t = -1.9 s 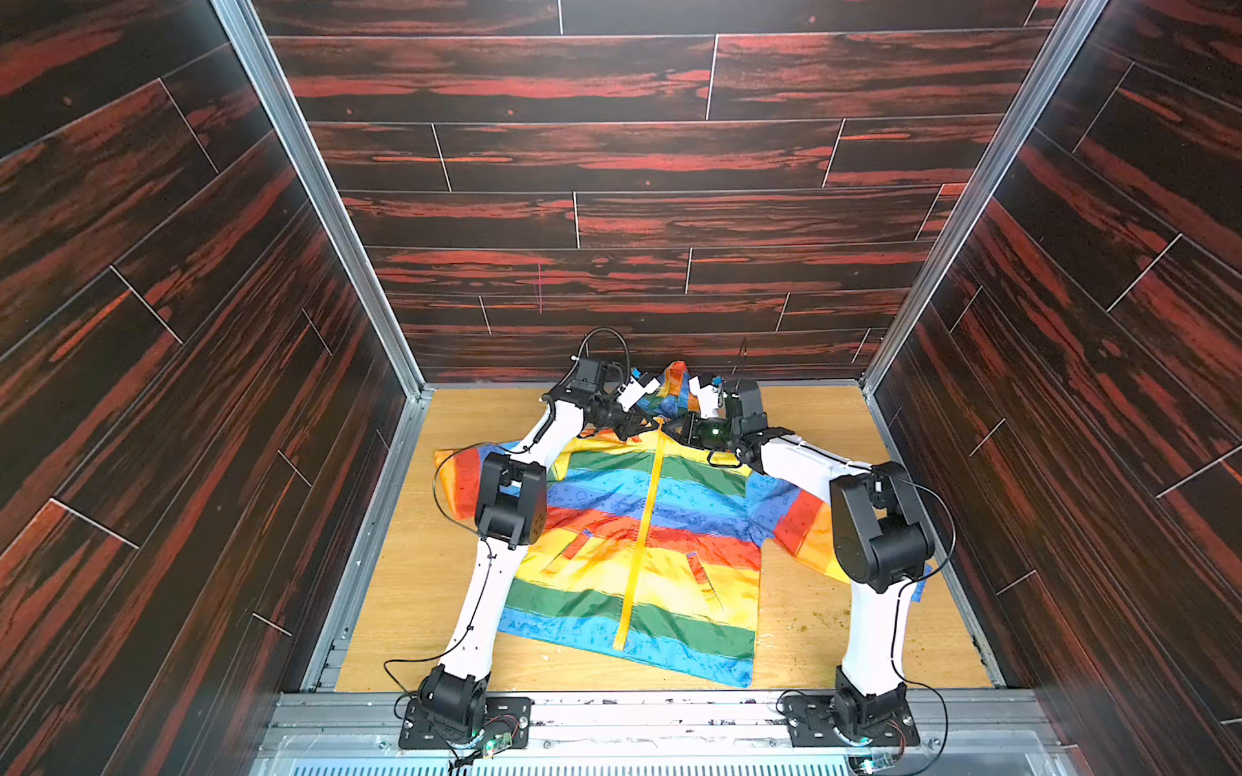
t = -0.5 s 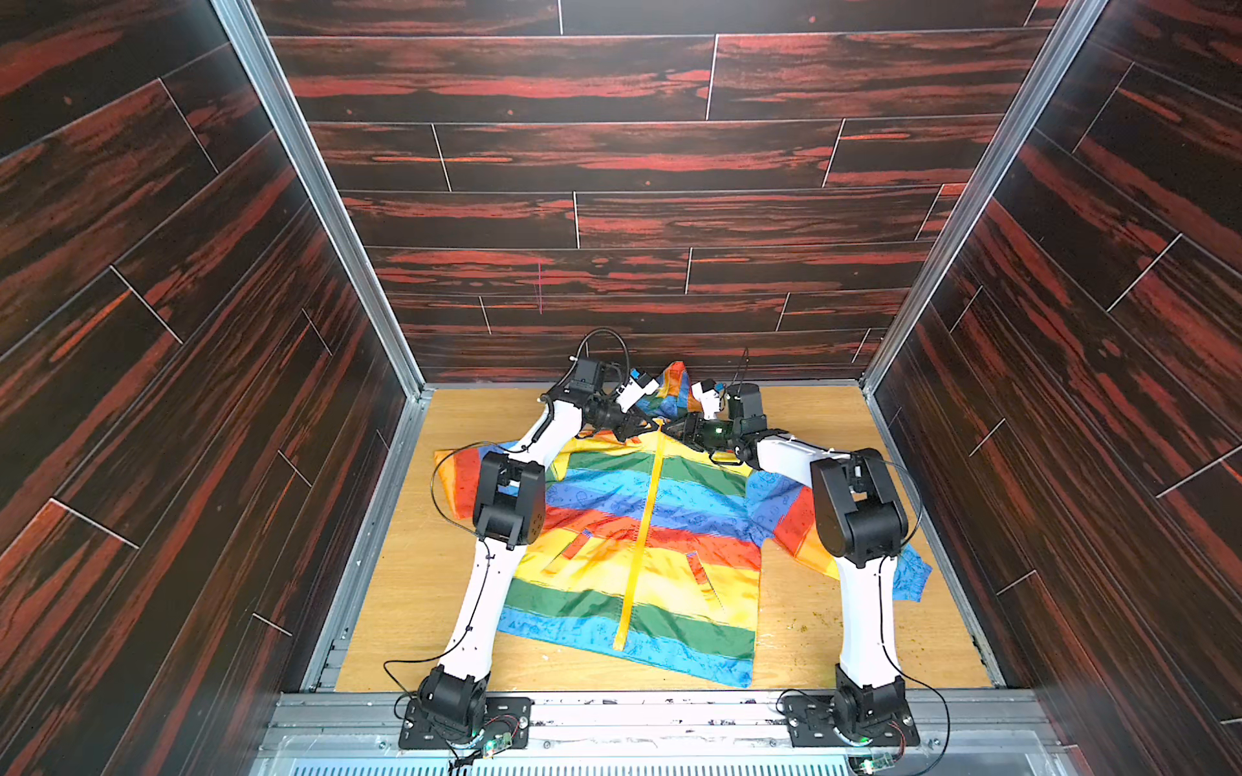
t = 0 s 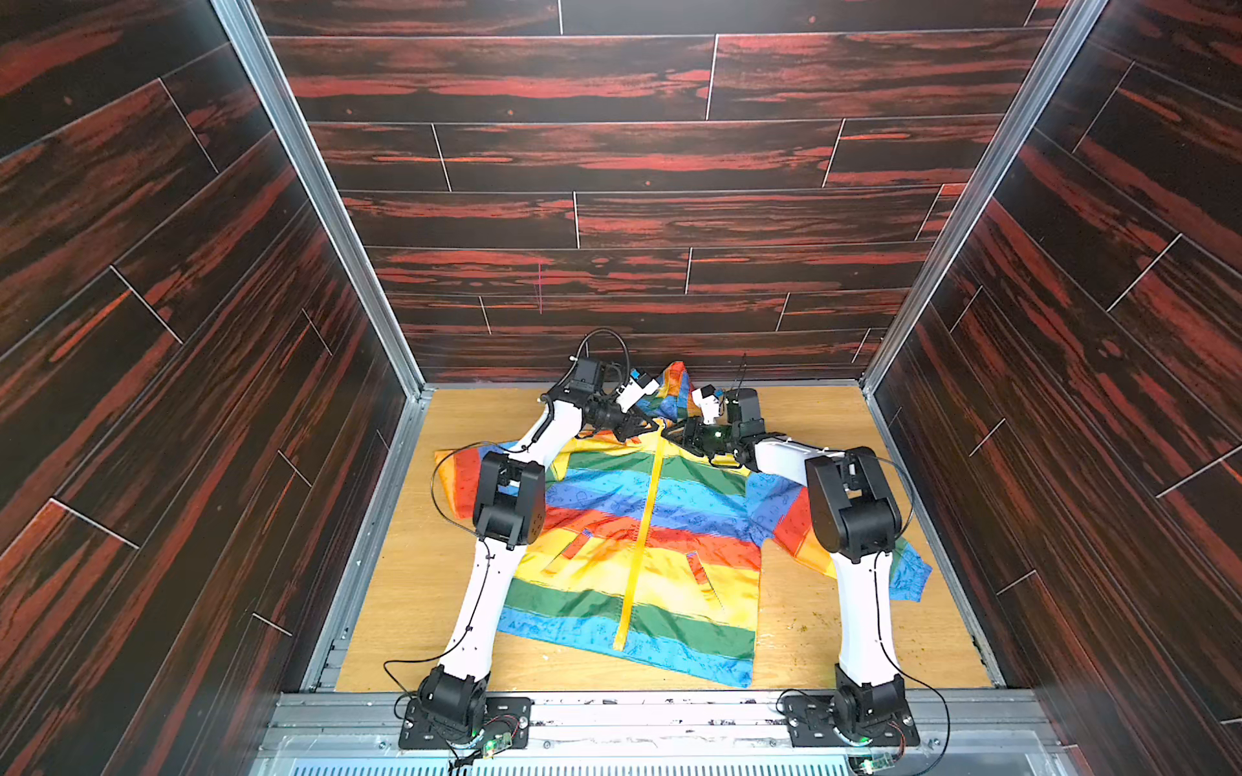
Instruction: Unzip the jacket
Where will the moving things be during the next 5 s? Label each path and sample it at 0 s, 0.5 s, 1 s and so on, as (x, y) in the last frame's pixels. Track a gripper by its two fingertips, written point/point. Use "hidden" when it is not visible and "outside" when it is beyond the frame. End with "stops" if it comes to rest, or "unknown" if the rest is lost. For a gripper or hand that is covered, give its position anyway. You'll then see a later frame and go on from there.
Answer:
robot's left gripper: (658, 426)/(659, 427) (658, 426)/(659, 426) (658, 426)/(659, 426) (657, 426)/(657, 427) (660, 428)/(660, 429) (660, 418)/(662, 419) (658, 411)/(666, 424) (666, 402)/(675, 416) (660, 417)/(671, 431) stops
robot's right gripper: (663, 433)/(669, 437) (660, 427)/(664, 431) (661, 429)/(663, 431) (663, 434)/(663, 434) (670, 437)/(670, 437) (685, 441)/(685, 441) (685, 444)/(685, 444) (689, 442)/(689, 442) (684, 442)/(684, 442) stops

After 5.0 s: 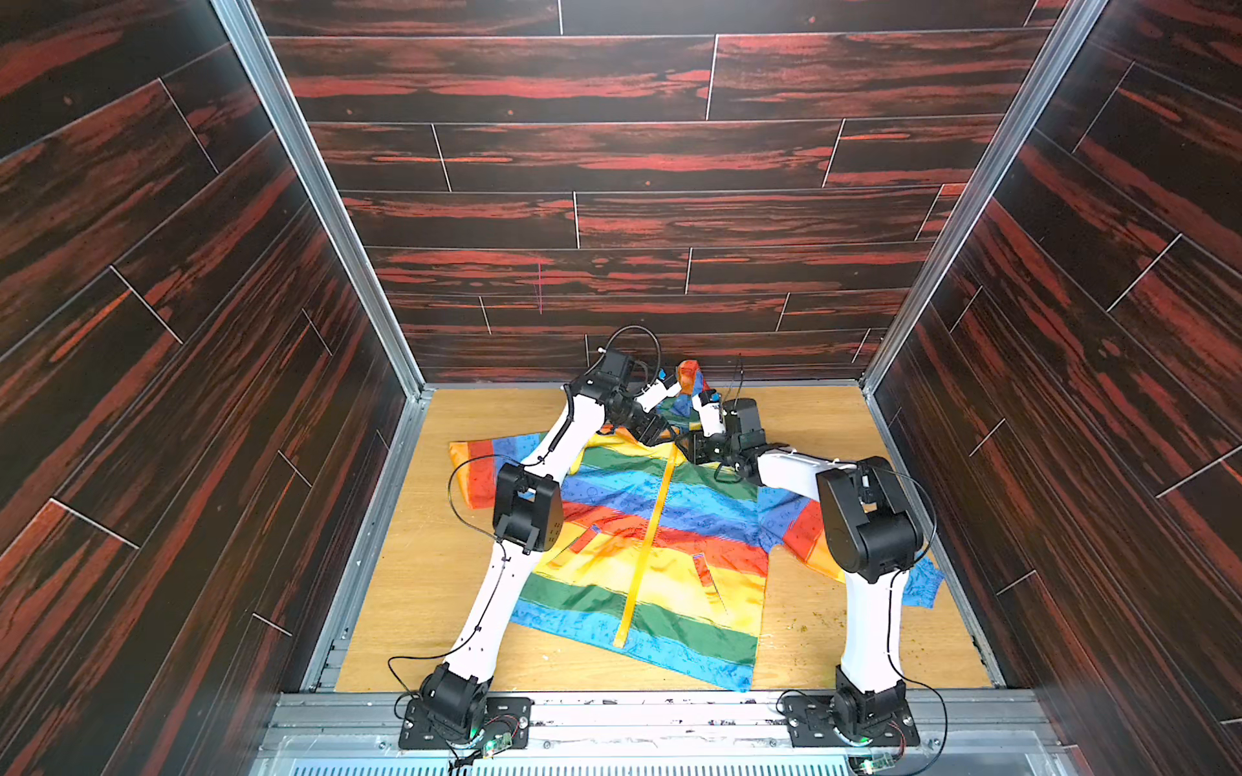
robot's right gripper: (676, 441)/(687, 439) (696, 433)/(708, 433) (700, 450)/(710, 450) (696, 443)/(706, 440) (687, 443)/(698, 434) (676, 444)/(683, 431) (672, 448)/(675, 435) (672, 445)/(675, 433) stops

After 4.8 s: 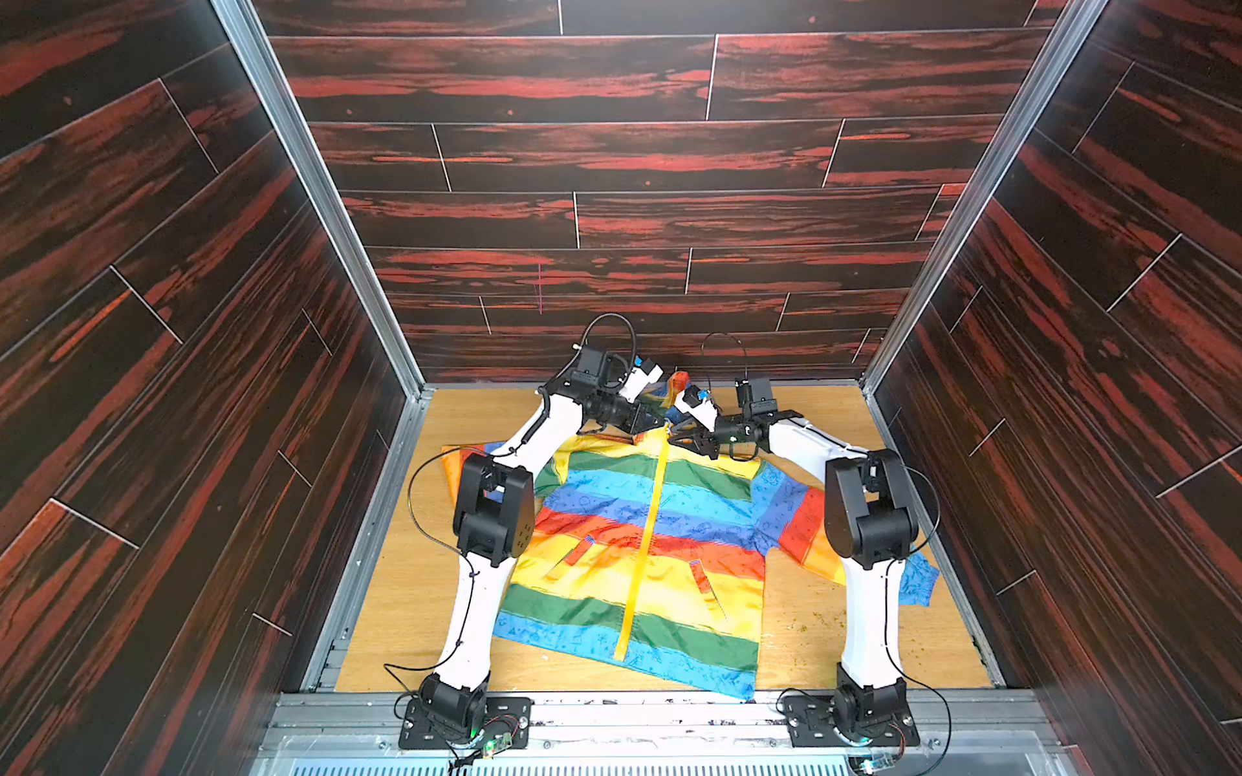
rainbow striped hooded jacket: (658, 539) (658, 539) (658, 539) (658, 533) (656, 522) (649, 517) stops
robot's left gripper: (665, 422)/(665, 423) (665, 422)/(665, 422) (663, 423)/(664, 423) (657, 410)/(657, 410) (646, 404)/(647, 404) (630, 396)/(631, 395) (629, 395)/(630, 395) (623, 392)/(624, 392) (596, 406)/(622, 401) (524, 404)/(567, 399) (528, 545)/(546, 539)
robot's right gripper: (669, 440)/(671, 431) (666, 438)/(668, 432) (668, 440)/(668, 440) (668, 436)/(668, 436) (671, 453)/(671, 453) (647, 506)/(647, 506) (613, 586)/(613, 586) (607, 649)/(607, 649) (621, 666)/(633, 637) (688, 518)/(725, 515) (750, 487)/(769, 495)

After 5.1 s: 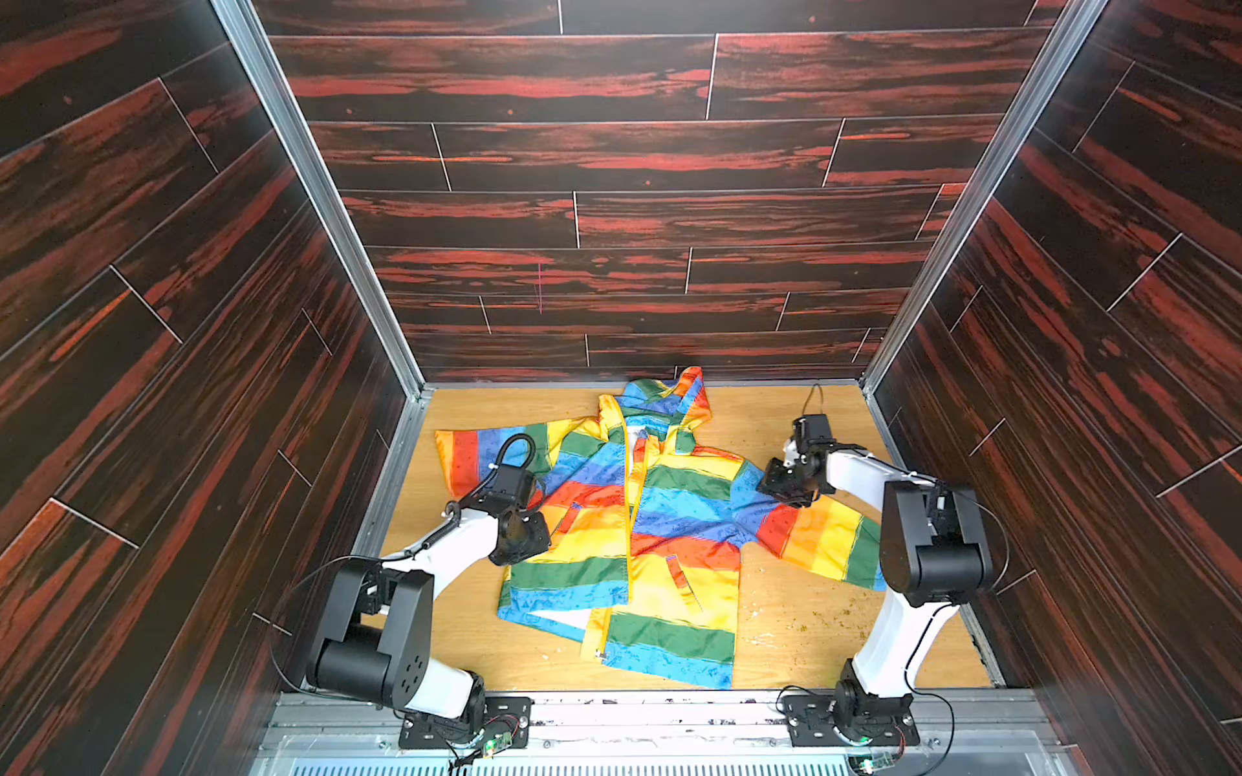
rainbow striped hooded jacket: (646, 526) (646, 526) (646, 526) (646, 526) (646, 526) (648, 526) (665, 530) stops
robot's left gripper: (529, 550)/(543, 545) (535, 566)/(536, 566) (519, 551)/(546, 540) (521, 562)/(565, 545) (539, 568)/(580, 560) (547, 561)/(587, 554) (553, 563)/(590, 557) (556, 574)/(595, 571) (515, 591)/(554, 583) (506, 603)/(539, 589) (511, 596)/(541, 581)
robot's right gripper: (759, 488)/(774, 496) (799, 474)/(821, 488) (853, 519)/(862, 536) (913, 544)/(919, 558) (886, 524)/(905, 545) (888, 557)/(903, 570) (936, 591)/(936, 591) (857, 492)/(878, 506) (676, 556)/(700, 558) (634, 584)/(658, 585) (635, 587)/(642, 587)

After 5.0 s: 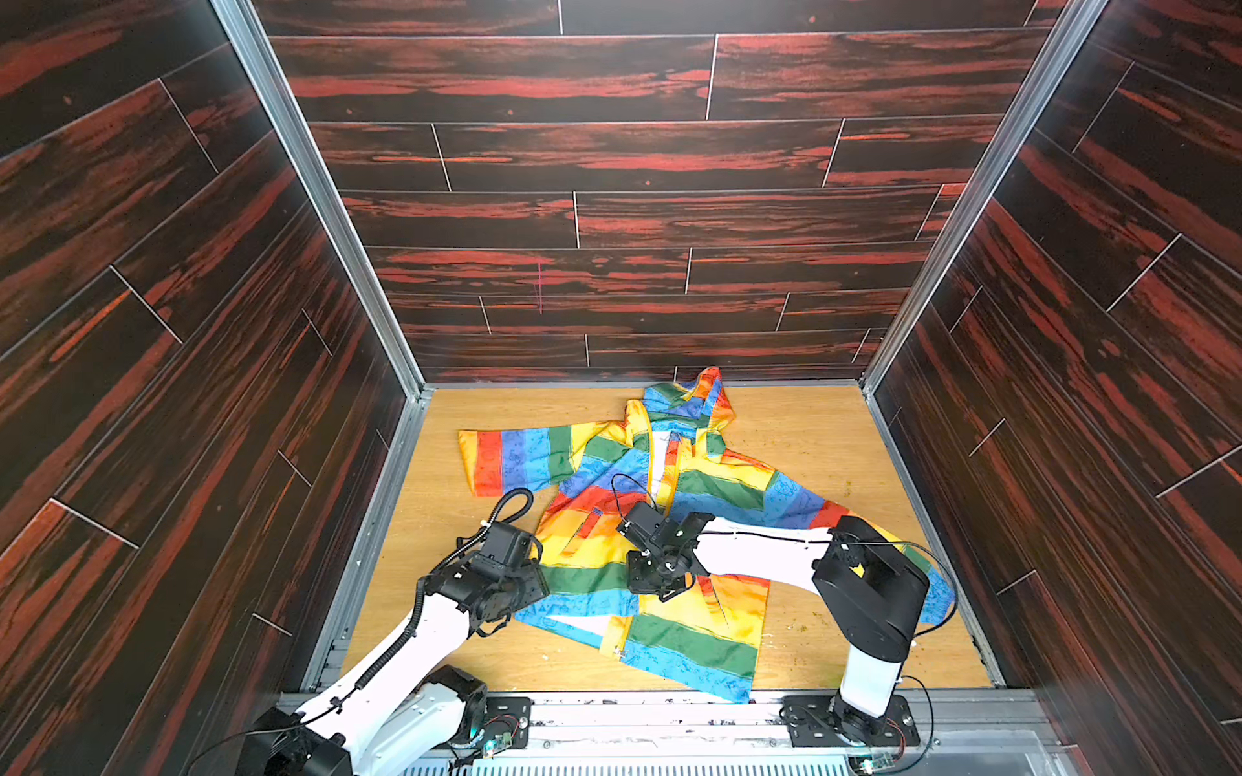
robot's left gripper: (511, 596)/(541, 581) (513, 589)/(541, 576) (508, 584)/(537, 570) (469, 494)/(512, 469) (441, 493)/(469, 459) (469, 472)/(478, 460) (482, 429)/(498, 422) (437, 470)/(472, 454) (460, 469)/(480, 460) (463, 465)/(484, 453) (458, 460)/(492, 444)
robot's right gripper: (635, 587)/(642, 587) (630, 604)/(630, 604) (628, 629)/(653, 630) (731, 502)/(758, 513) (728, 491)/(753, 497) (727, 502)/(751, 508) (737, 502)/(760, 507) (742, 516)/(769, 521) stops

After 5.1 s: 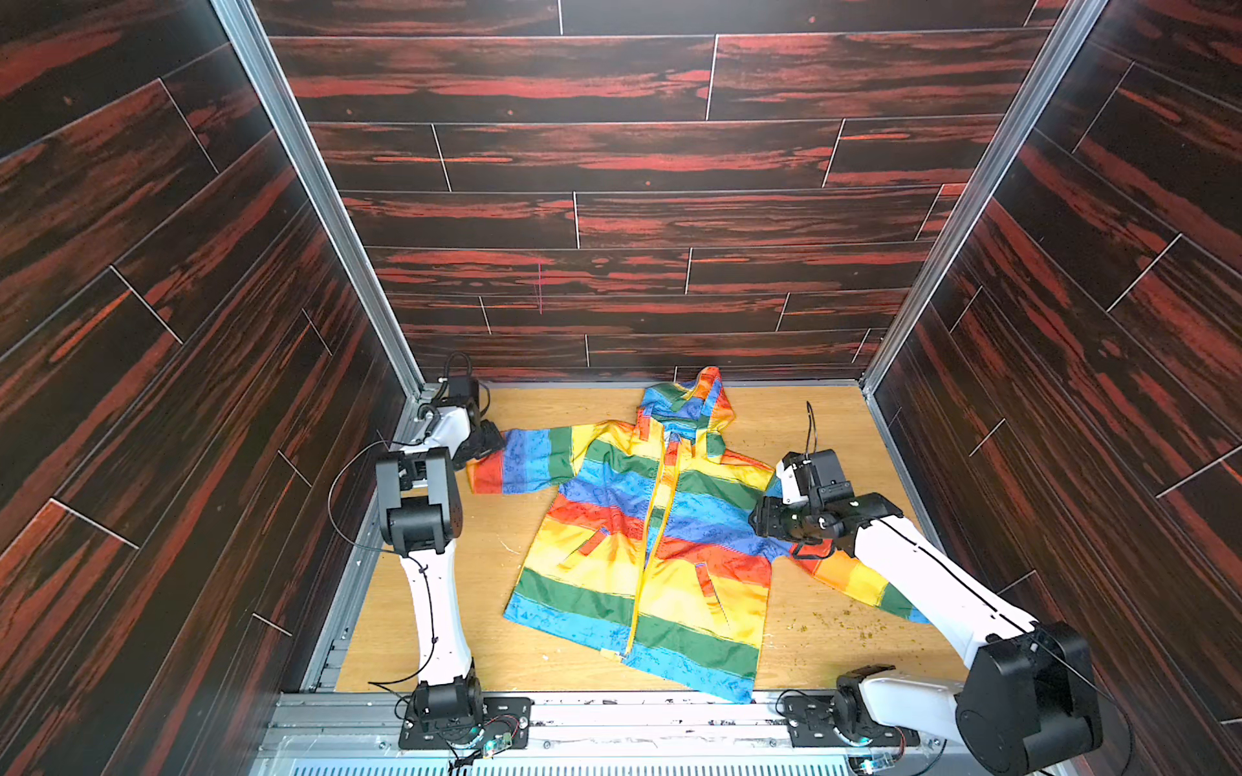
robot's left gripper: (465, 463)/(494, 448) (473, 459)/(474, 458) (487, 414)/(520, 415) (463, 449)/(507, 453) (459, 480)/(497, 460) (469, 460)/(497, 441) (483, 440)/(492, 433) (461, 457)/(462, 457) (404, 522)/(416, 508) (392, 505)/(418, 474) (495, 506)/(504, 499)
robot's right gripper: (749, 520)/(777, 525) (758, 519)/(785, 523) (758, 521)/(783, 524) (759, 524)/(784, 528) (750, 529)/(776, 531) (742, 535)/(767, 536) (743, 536)/(768, 537) (744, 536)/(769, 536) (737, 537)/(760, 537) (727, 497)/(751, 499) (716, 471)/(732, 476)

